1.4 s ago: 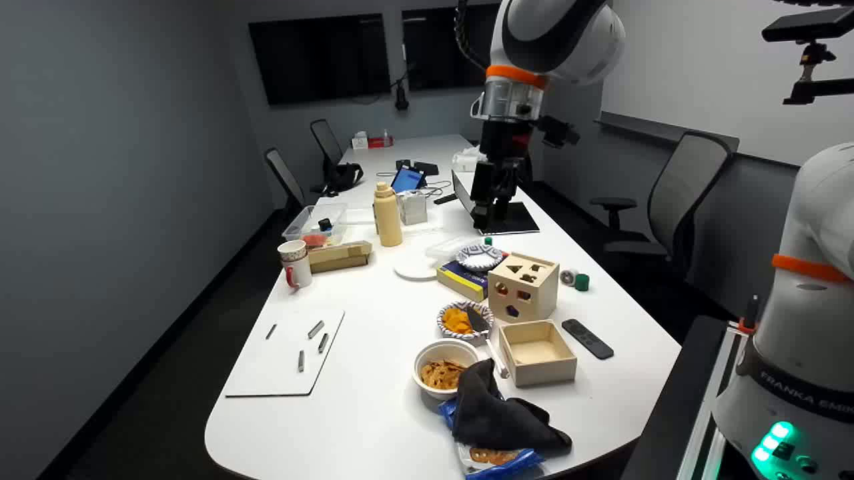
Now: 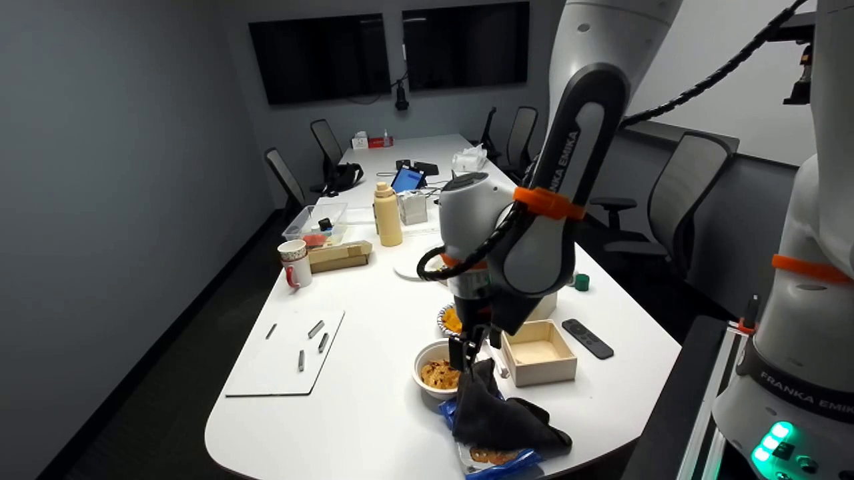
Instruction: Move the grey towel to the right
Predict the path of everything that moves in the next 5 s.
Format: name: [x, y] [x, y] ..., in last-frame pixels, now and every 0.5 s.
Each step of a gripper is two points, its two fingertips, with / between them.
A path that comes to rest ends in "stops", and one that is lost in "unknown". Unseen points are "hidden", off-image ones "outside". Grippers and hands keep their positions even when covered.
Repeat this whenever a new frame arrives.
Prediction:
dark grey towel: [503, 415] [502, 417] [501, 419] [506, 401] [525, 344] [543, 287] [571, 249] [593, 266] [600, 295] [589, 294] [578, 293]
gripper: [493, 347]/[470, 377] [479, 387]/[451, 413] [471, 406]/[458, 417] [471, 389]/[468, 391] [494, 303]/[491, 305] [524, 240]/[522, 242] [569, 224]/[566, 225] [588, 243]/[585, 244] [594, 271]/[592, 271] [582, 259]/[580, 259] [574, 245]/[564, 245]

